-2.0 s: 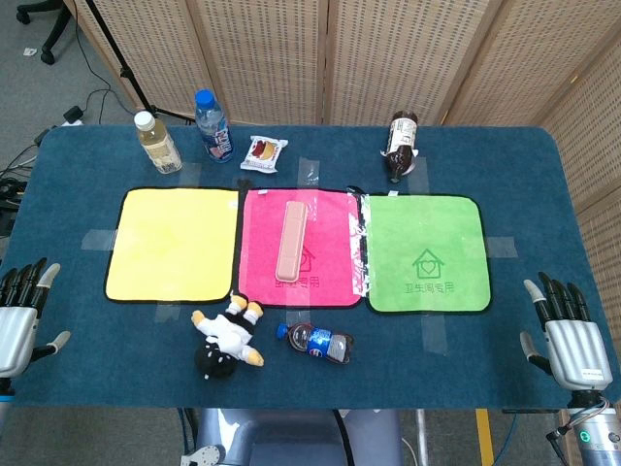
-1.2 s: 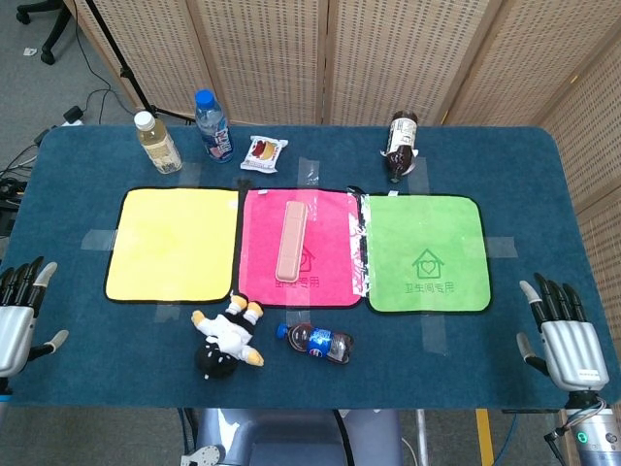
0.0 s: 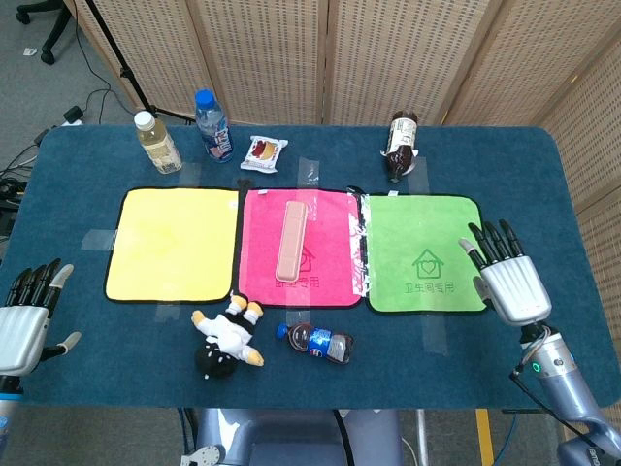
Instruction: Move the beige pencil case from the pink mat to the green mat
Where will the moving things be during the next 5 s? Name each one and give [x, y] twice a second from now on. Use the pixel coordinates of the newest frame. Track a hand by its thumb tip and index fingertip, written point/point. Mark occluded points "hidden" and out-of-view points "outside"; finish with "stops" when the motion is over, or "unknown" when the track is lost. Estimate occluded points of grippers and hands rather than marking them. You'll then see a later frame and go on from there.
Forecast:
beige pencil case: [291, 242] [291, 242] [291, 242] [291, 242] [291, 242] [291, 242] [291, 242] [290, 241] [292, 242] [295, 239] [309, 235]
left robot hand: [79, 334]/[71, 266] [79, 331]/[71, 263] [81, 329]/[72, 262] [81, 327]/[73, 261] [85, 328]/[78, 262] [89, 331]/[83, 264] [97, 335]/[94, 268] [102, 337]/[102, 270] [104, 338]/[104, 271] [106, 339]/[107, 273] [109, 342]/[112, 276]
right robot hand: [475, 279]/[461, 241] [449, 259]/[428, 220] [417, 257]/[396, 223] [367, 257]/[349, 233] [340, 255]/[323, 233] [322, 257]/[306, 239] [304, 260]/[289, 246] [294, 258]/[279, 244] [280, 258]/[265, 245] [291, 254]/[278, 238] [306, 248]/[295, 231]

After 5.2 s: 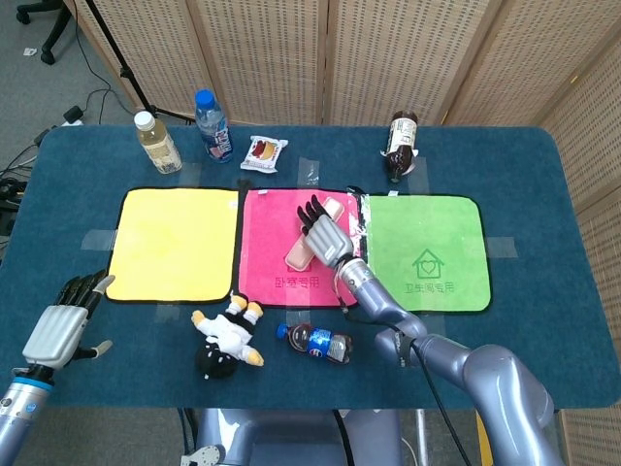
beige pencil case: [314, 234] [325, 240] [334, 250] [344, 256] [354, 256] stops
right robot hand: [312, 246]/[302, 228] [325, 249]/[315, 232] [337, 258]/[327, 242] [354, 261]/[343, 245] [374, 260]/[364, 243] [389, 255]/[381, 236] [377, 254]/[367, 233] [350, 263]/[338, 243] [331, 275]/[319, 256] [321, 279]/[309, 262] [325, 281]/[313, 266]

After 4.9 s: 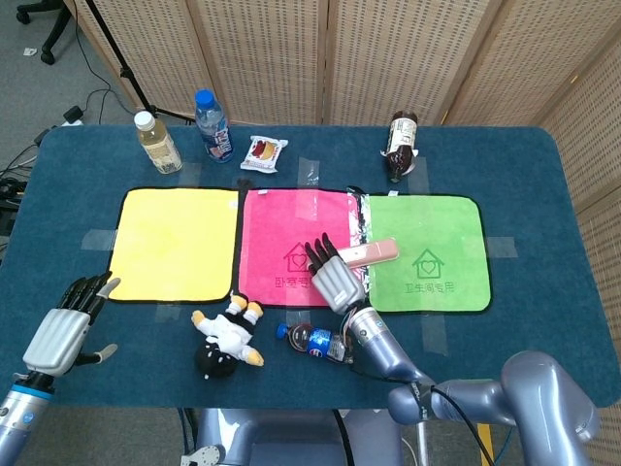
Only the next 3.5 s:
beige pencil case: [355, 256] [371, 260] [390, 265] [410, 268] [423, 265] stops
left robot hand: [116, 346]/[119, 280] [118, 347]/[121, 280] [117, 348]/[120, 282] [119, 349]/[123, 282] [119, 349]/[124, 283] [117, 346]/[119, 280] [115, 342]/[114, 276] [108, 339]/[104, 274]
right robot hand: [322, 282]/[310, 267] [337, 276]/[326, 260] [354, 272]/[344, 254] [374, 266]/[365, 248] [388, 259]/[379, 239] [370, 249]/[358, 219] [404, 264]/[394, 220] [470, 307]/[469, 257]

